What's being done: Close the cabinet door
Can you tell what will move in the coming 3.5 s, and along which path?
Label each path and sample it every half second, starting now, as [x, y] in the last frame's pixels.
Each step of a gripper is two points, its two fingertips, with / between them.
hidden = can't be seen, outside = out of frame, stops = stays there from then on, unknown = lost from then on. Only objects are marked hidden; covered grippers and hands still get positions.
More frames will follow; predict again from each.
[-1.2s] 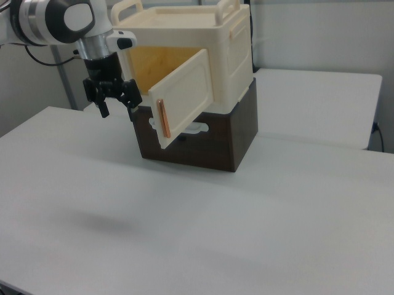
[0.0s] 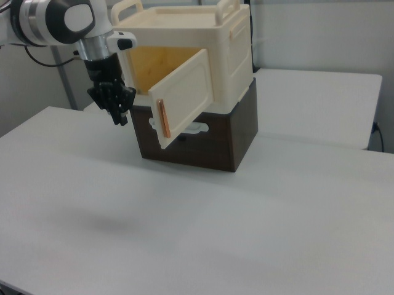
cream cabinet door with copper handle: [182, 97] [182, 97] [182, 97] [182, 97] [171, 91] [165, 83] [171, 74] [172, 73]
gripper: [125, 124]/[118, 124] [120, 112]/[119, 112] [128, 70]/[127, 70] [169, 73]/[169, 73] [174, 88]/[174, 88] [137, 80]/[137, 80] [133, 80]/[133, 80] [120, 110]/[119, 110]

